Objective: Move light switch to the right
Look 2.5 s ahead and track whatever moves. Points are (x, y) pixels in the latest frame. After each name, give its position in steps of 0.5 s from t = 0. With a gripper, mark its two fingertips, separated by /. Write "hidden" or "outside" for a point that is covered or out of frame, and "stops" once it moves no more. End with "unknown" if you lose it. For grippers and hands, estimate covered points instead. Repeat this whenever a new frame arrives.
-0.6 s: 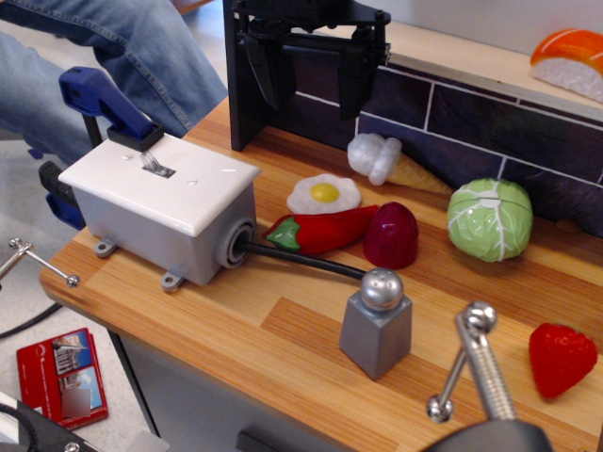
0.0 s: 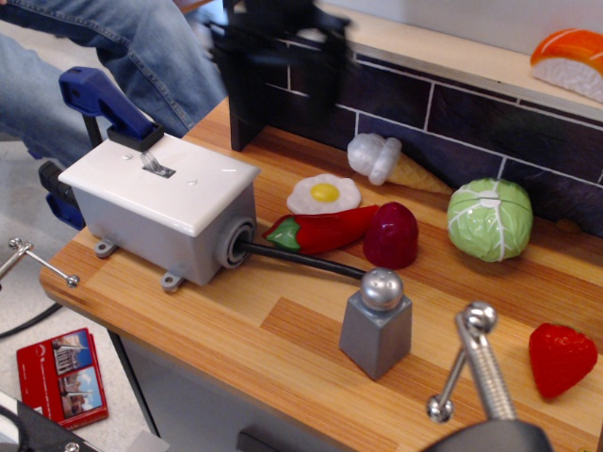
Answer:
metal toggle switch lever: (152, 162) (152, 162) (152, 162) (152, 162) (156, 164) (165, 167)
black robot gripper: (251, 115)/(318, 125) (149, 114)/(211, 122) (104, 145)/(157, 148) (120, 156)/(174, 174) (134, 160)/(191, 178) (158, 169)/(220, 183)

